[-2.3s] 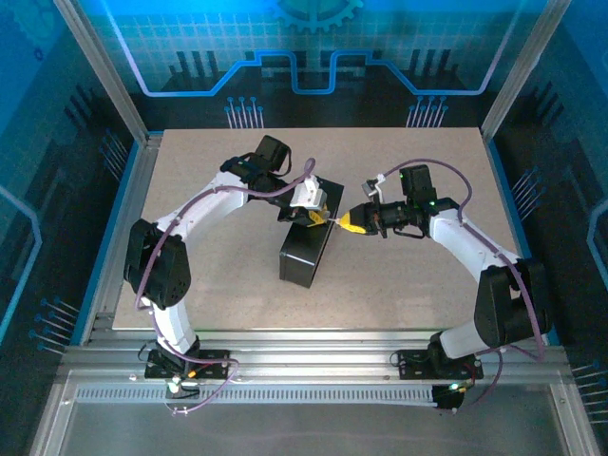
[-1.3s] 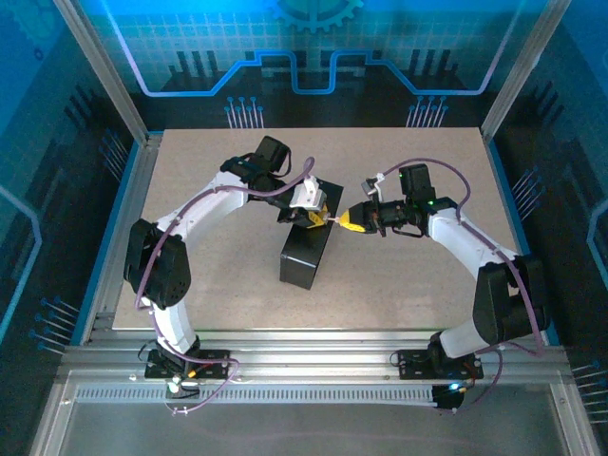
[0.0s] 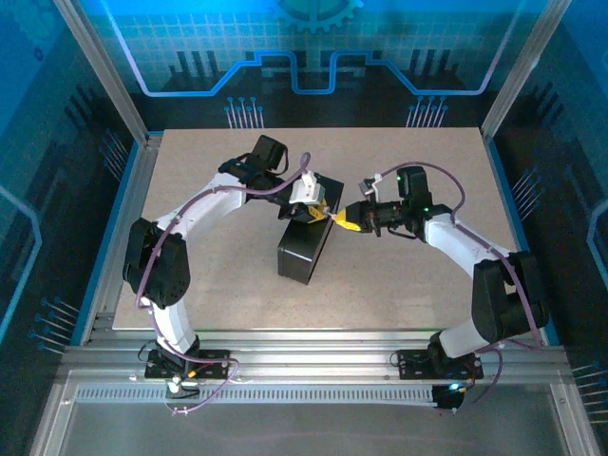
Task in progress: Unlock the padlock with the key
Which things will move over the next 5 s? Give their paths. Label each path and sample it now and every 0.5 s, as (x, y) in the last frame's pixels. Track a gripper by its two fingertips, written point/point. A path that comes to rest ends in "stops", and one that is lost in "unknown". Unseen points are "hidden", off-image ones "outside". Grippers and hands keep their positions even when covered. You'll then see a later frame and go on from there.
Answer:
silver keys on ring: (331, 216) (332, 219) (330, 222) (329, 221) (327, 221) (326, 220) (326, 221) (326, 225) stops
robot's left gripper: (325, 207)/(323, 216) (323, 210)/(321, 219) (322, 213)/(319, 221) (321, 213)/(318, 222) (321, 212)/(318, 221) (321, 213)/(318, 221) (322, 214)/(319, 222) (321, 216)/(318, 224) stops
robot's right gripper: (337, 220)/(337, 220) (336, 222)/(336, 222) (335, 225)/(335, 225) (335, 223)/(335, 224) (330, 223)/(330, 223) (327, 221)/(328, 222) (333, 218)/(336, 224) (347, 218)/(351, 214) (333, 234)/(337, 224) (329, 226)/(332, 217) (326, 227)/(328, 223)

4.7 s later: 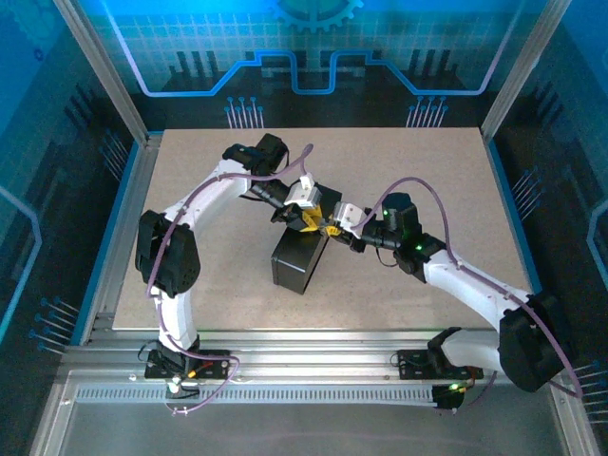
silver keys on ring: (325, 227) (324, 226) (316, 219) (315, 215) (318, 217) (321, 219) (322, 220) stops
robot's left gripper: (320, 219)/(316, 227) (319, 219)/(316, 226) (315, 213)/(312, 220) (312, 209)/(310, 216) (316, 210)/(313, 218) (318, 214)/(315, 222) stops
robot's right gripper: (328, 227)/(331, 218) (325, 225)/(325, 225) (319, 220)/(319, 220) (315, 215)/(316, 216) (317, 207)/(319, 214) (332, 210)/(337, 218) (321, 205)/(333, 205) (319, 216)/(333, 214) (319, 214)/(332, 214) (339, 212)/(351, 213) (336, 219)/(345, 214)

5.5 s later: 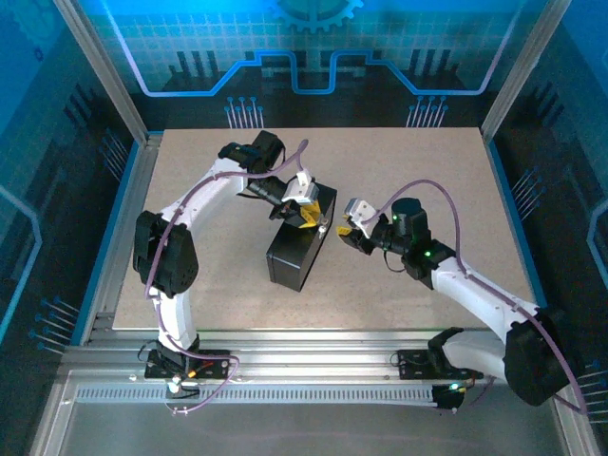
robot's left gripper: (318, 215)/(315, 223) (318, 215)/(315, 223) (318, 215)/(315, 223) (318, 215)/(315, 223) (316, 216)/(313, 223) (315, 216)/(312, 224) (314, 214)/(312, 221) (324, 204)/(318, 221) (314, 181)/(313, 199) (294, 168)/(306, 174) (278, 183)/(292, 186)
robot's right gripper: (338, 227)/(344, 217) (329, 226)/(332, 217) (325, 225)/(327, 217) (324, 223)/(326, 218) (324, 222)/(324, 221) (322, 222)/(322, 222) (323, 220)/(323, 220) (325, 219)/(325, 219) (324, 228)/(330, 218) (319, 221)/(320, 206) (316, 224)/(315, 209)

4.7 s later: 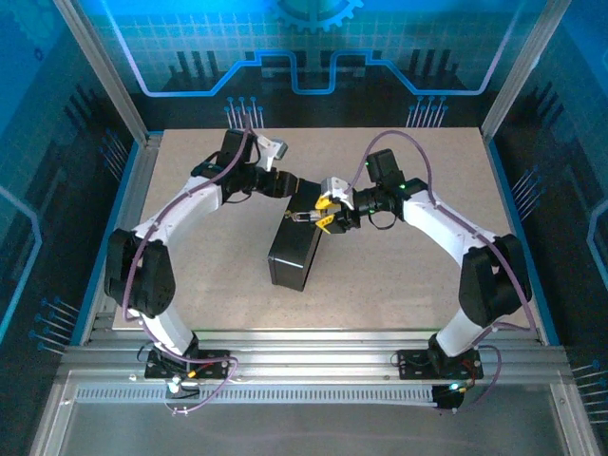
black box with painted lid: (296, 235) (296, 235) (297, 230) (297, 223) (296, 216) (297, 211) (299, 207) (300, 203) (302, 199) (306, 195) (312, 193)
small blue padlock: (304, 217) (304, 217) (303, 212) (301, 204) (297, 199) (295, 196) (295, 194) (295, 191) (297, 184) (303, 182) (311, 184)
robot's left gripper: (284, 180)/(297, 184) (277, 187)/(291, 189) (271, 200)/(286, 202) (273, 220)/(284, 222) (280, 221)/(286, 222) (288, 220)/(292, 221) (276, 214)/(285, 215) (263, 176)/(278, 175) (259, 163)/(274, 162) (263, 163)/(276, 162) (263, 162)/(276, 161)
robot's right gripper: (318, 224)/(317, 208) (316, 223)/(315, 213) (314, 215)/(315, 209) (311, 202)/(315, 201) (301, 198)/(306, 198) (289, 201)/(294, 201) (292, 197)/(297, 198) (296, 191)/(300, 192) (295, 184)/(300, 186) (305, 180)/(312, 181) (311, 190)/(319, 187)

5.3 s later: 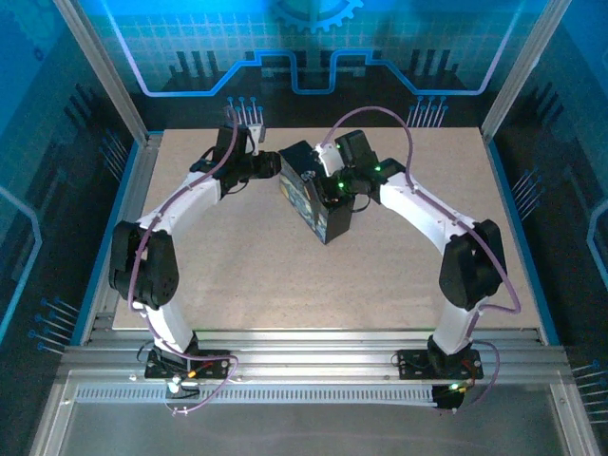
small blue padlock: (316, 184) (317, 183) (317, 183) (317, 183) (317, 183) (317, 183) (316, 183) (311, 181) (306, 178) (298, 170) (307, 167)
silver keys on ring: hidden hidden (330, 195) hidden hidden hidden hidden hidden hidden (312, 184) (316, 181)
robot's right gripper: (309, 191)/(319, 186) (310, 192)/(323, 183) (318, 184)/(331, 175) (311, 189)/(325, 179) (314, 189)/(320, 184) (311, 190)/(321, 181) (311, 186)/(317, 181) (310, 185)/(314, 180) (307, 181)/(310, 178) (300, 174)/(304, 170) (309, 169)/(312, 167)

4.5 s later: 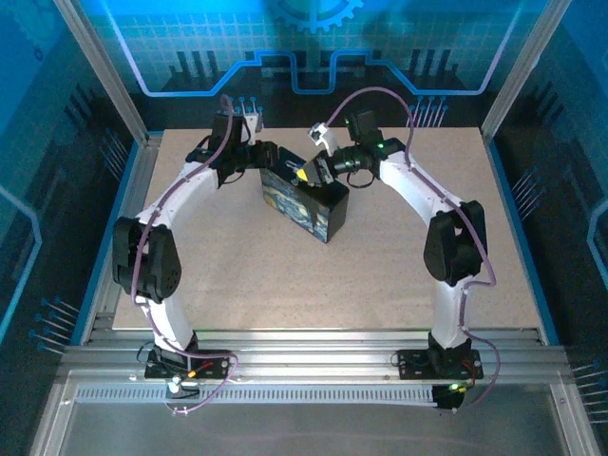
black box with painted lid: (305, 195) (305, 195) (305, 195) (305, 195) (305, 195) (305, 195) (305, 194) (305, 194) (303, 196) (298, 199) (294, 203)
small blue padlock: (298, 170) (307, 167) (371, 185) (373, 198) (376, 211) (377, 221) (377, 221) (377, 221) hidden hidden hidden
silver keys on ring: (312, 184) (316, 181) (377, 202) (380, 214) (383, 225) (385, 234) (385, 234) (385, 234) hidden hidden hidden
robot's left gripper: (263, 153)/(275, 152) (261, 152)/(274, 152) (263, 167)/(277, 167) (262, 165)/(277, 165) (259, 172)/(276, 172) (258, 175)/(276, 175) (257, 175)/(275, 175) (257, 174)/(275, 175) (257, 175)/(276, 175) (258, 178)/(276, 178) (252, 188)/(270, 188)
robot's right gripper: (300, 173)/(304, 170) (310, 169)/(313, 167) (371, 188)/(376, 187) (375, 210)/(389, 211) (333, 192)/(357, 179) (311, 198)/(331, 177) (312, 202)/(329, 177) (317, 204)/(333, 176) (325, 207)/(340, 188) (312, 210)/(326, 211) (304, 203)/(316, 220)

